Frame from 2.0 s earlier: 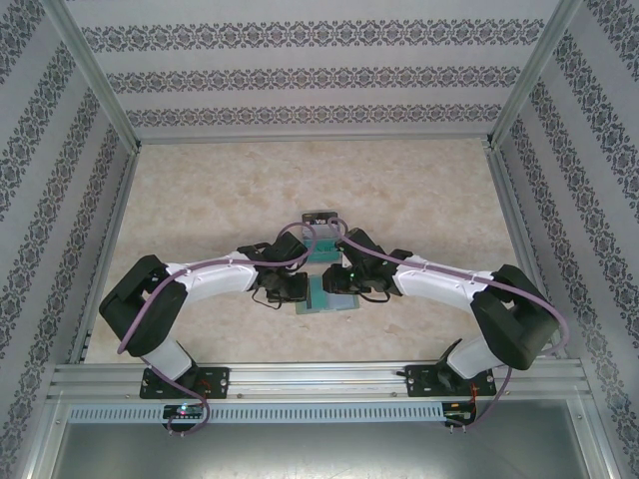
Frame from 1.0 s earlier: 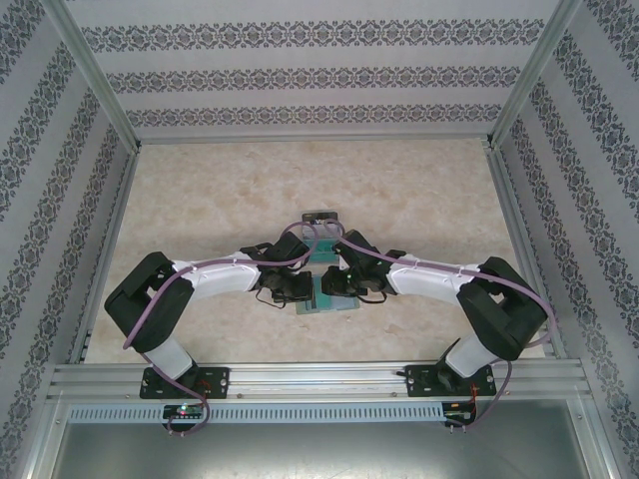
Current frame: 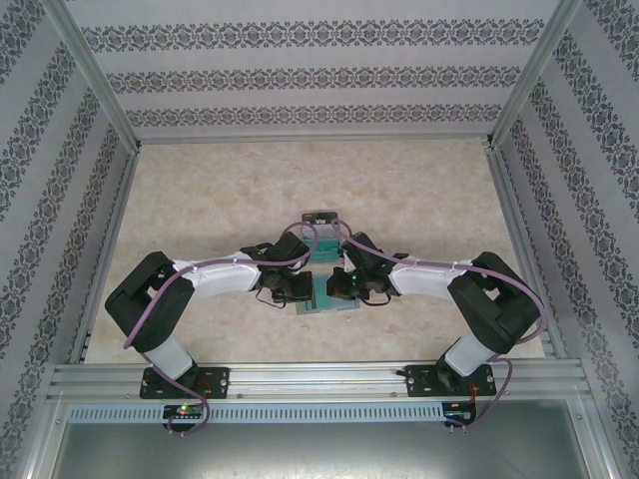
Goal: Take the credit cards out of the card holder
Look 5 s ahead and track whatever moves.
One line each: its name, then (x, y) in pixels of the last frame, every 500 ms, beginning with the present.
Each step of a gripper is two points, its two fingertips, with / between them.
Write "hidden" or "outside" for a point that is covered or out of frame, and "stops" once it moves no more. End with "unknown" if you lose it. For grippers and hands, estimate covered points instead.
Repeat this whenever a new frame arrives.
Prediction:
teal credit card: (319, 292) (324, 291) (324, 291) (324, 291) (343, 286) (348, 266) (335, 238) (324, 245) stops
robot's left gripper: (308, 298)/(308, 298) (308, 298)/(308, 298) (309, 298)/(309, 298) (309, 297)/(309, 297) (310, 297)/(310, 297) (307, 283)/(314, 283) (262, 249)/(296, 246) (233, 255)/(268, 248) (230, 259)/(265, 252) stops
robot's right gripper: (328, 293)/(329, 293) (336, 290)/(337, 290) (331, 290)/(336, 292) (334, 289)/(335, 289) (352, 284)/(352, 284) (357, 261)/(358, 261) (340, 232)/(340, 232) (325, 238)/(325, 237) (326, 243)/(326, 242) (324, 244)/(324, 244) (324, 245)/(324, 239)

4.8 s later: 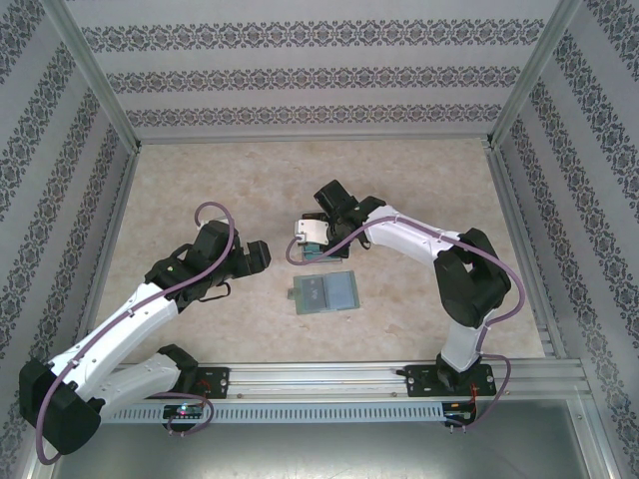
robot's left gripper: (228, 261)/(263, 253) (228, 264)/(263, 255) (242, 269)/(273, 260) (282, 284)/(301, 280) (306, 291)/(318, 290) (303, 297)/(314, 296) (301, 300)/(312, 299) (304, 299)/(315, 299) (307, 297)/(319, 297) (302, 296)/(314, 296) (301, 298)/(313, 298)
robot's right gripper: (324, 245)/(324, 245) (324, 239)/(326, 232) (335, 231)/(342, 225) (357, 277)/(368, 276) (352, 291)/(359, 291) stops

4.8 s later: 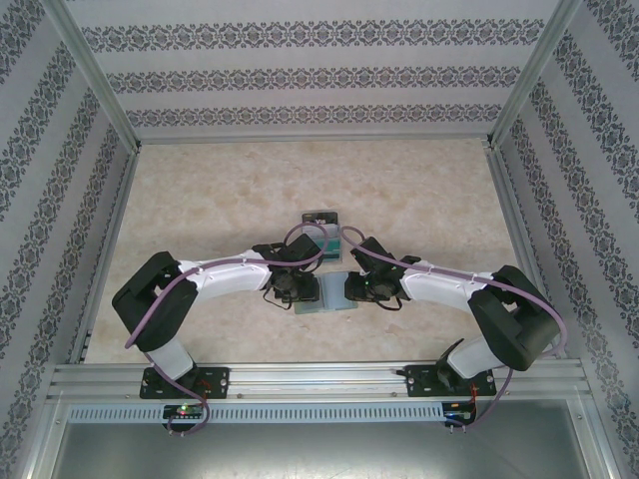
robot's left gripper: (301, 298)/(313, 297) (303, 298)/(318, 298) (307, 297)/(323, 297) (317, 290)/(332, 290) (328, 289)/(341, 289) (304, 292)/(311, 291) (301, 296)/(303, 296) stops
robot's right gripper: (349, 292)/(356, 293) (349, 293)/(356, 293) (349, 293)/(356, 293) (348, 292)/(356, 293) (354, 287)/(363, 288) (339, 278)/(347, 279) (325, 286)/(330, 287) (323, 287)/(330, 288) (323, 290)/(327, 290) (324, 291)/(324, 291) (332, 289)/(332, 289)

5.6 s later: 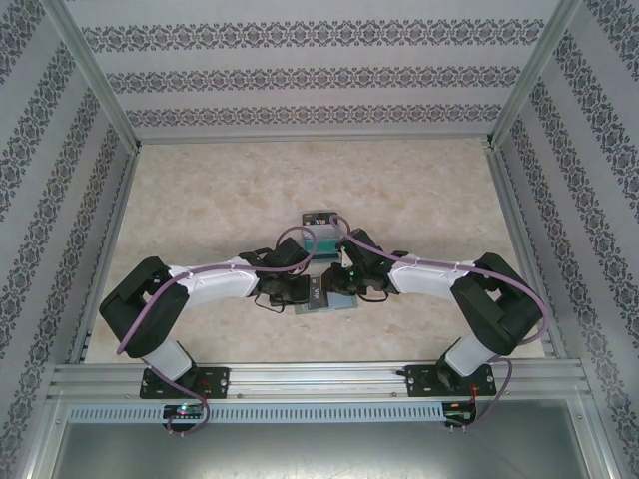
black VIP card: (318, 292) (317, 292) (316, 292) (319, 292) (321, 291) (323, 290) (335, 284) (341, 270) (331, 246) (321, 222) (319, 218)
robot's left gripper: (304, 300)/(304, 300) (305, 300)/(305, 300) (305, 300)/(305, 300) (305, 300)/(305, 300) (305, 300)/(305, 300) (305, 300)/(305, 300) (306, 299)/(306, 299) (303, 280)/(310, 279) (261, 258)/(296, 254) (231, 258)/(267, 252) (221, 259)/(257, 252)
robot's right gripper: (323, 286)/(329, 287) (322, 290)/(327, 291) (325, 290)/(325, 290) (334, 288)/(335, 288) (327, 289)/(331, 290) (328, 288)/(328, 289) (346, 279)/(346, 279) (351, 258)/(351, 258) (339, 214)/(339, 214) (321, 215)/(321, 214) (321, 218)/(321, 217)

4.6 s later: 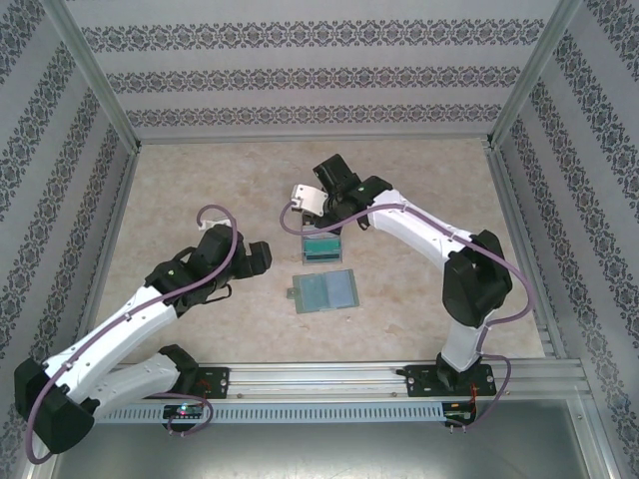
robot's left gripper: (227, 258)/(263, 252) (220, 259)/(257, 251) (219, 261)/(256, 253) (219, 263)/(255, 255) (219, 266)/(255, 257) (222, 267)/(258, 260) (223, 268)/(258, 260) (223, 268)/(258, 260) (228, 268)/(263, 261) (263, 281)/(286, 275) (293, 294)/(306, 292)
robot's right gripper: (320, 215)/(320, 215) (321, 218)/(321, 218) (321, 221)/(321, 220) (320, 224)/(320, 221) (323, 214)/(325, 207) (319, 217)/(324, 204) (319, 223)/(324, 211) (322, 216)/(327, 203) (326, 213)/(334, 202) (346, 237)/(356, 232) (358, 278)/(359, 278)

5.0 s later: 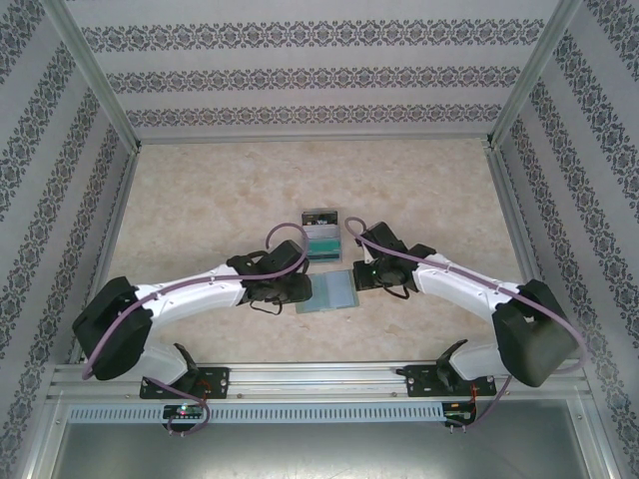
robot's left gripper: (293, 294)/(306, 292) (300, 295)/(313, 294) (300, 299)/(313, 298) (305, 300)/(316, 299) (306, 299)/(325, 299) (309, 295)/(333, 296) (309, 292)/(336, 293) (324, 289)/(345, 291) (307, 285)/(312, 285) (298, 291)/(298, 291) (299, 296)/(299, 296)
robot's right gripper: (358, 277)/(359, 277) (355, 290)/(356, 290) (355, 290)/(355, 290) (355, 290)/(355, 290) (354, 290)/(355, 290) (352, 288)/(352, 288) (351, 288)/(352, 288) (358, 287)/(358, 287) (354, 281)/(354, 281) (325, 278)/(325, 278) (321, 282)/(322, 282)

